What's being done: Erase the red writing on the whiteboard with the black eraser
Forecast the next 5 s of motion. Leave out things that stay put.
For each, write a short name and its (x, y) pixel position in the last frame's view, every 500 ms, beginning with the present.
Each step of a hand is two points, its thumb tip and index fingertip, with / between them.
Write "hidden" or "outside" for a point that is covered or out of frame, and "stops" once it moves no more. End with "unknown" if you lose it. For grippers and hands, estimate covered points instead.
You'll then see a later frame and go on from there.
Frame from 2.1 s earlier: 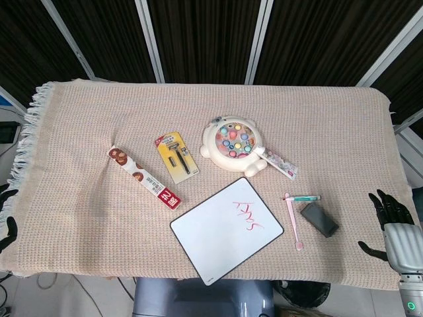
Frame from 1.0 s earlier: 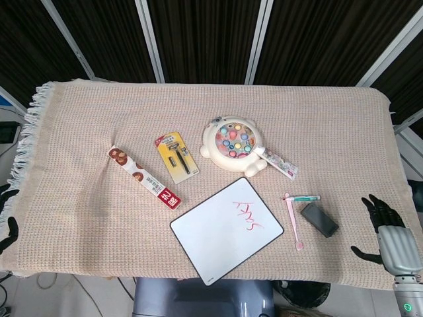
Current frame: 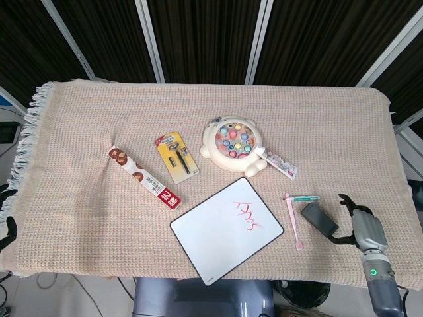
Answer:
black eraser: (320, 220) (320, 220) (320, 220) (320, 220) (320, 220) (319, 219) (302, 212) (274, 201) (249, 195) (245, 201) (241, 201)
right robot hand: (329, 237)/(339, 195) (314, 235)/(322, 202) (309, 232)/(315, 206) (311, 228)/(317, 206) (312, 225)/(317, 207) (312, 224)/(316, 206) (296, 218)/(298, 199) (270, 209)/(268, 190) (246, 203)/(241, 183) (242, 209)/(235, 190) (239, 209)/(232, 190)

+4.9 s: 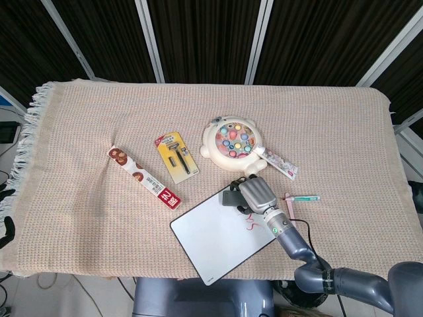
black eraser: (240, 199) (245, 208) (256, 226) (256, 222) (251, 207) (248, 195) (250, 204) (255, 215) (255, 205) (266, 195) (292, 200)
right robot hand: (238, 207)/(231, 188) (243, 217)/(236, 197) (255, 234)/(248, 215) (254, 231)/(247, 212) (248, 215)/(242, 196) (245, 203)/(240, 184) (248, 212)/(242, 193) (252, 223)/(246, 204) (251, 213)/(246, 194) (262, 204)/(258, 184) (289, 208)/(284, 188)

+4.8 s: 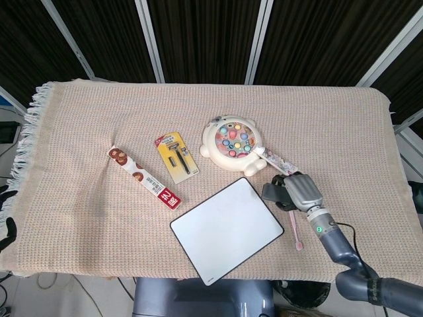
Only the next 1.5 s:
black eraser: (281, 195) (309, 208) (317, 214) (311, 214)
right robot hand: (277, 203)/(273, 183) (306, 217)/(299, 197) (314, 223)/(307, 203) (319, 233)/(303, 192)

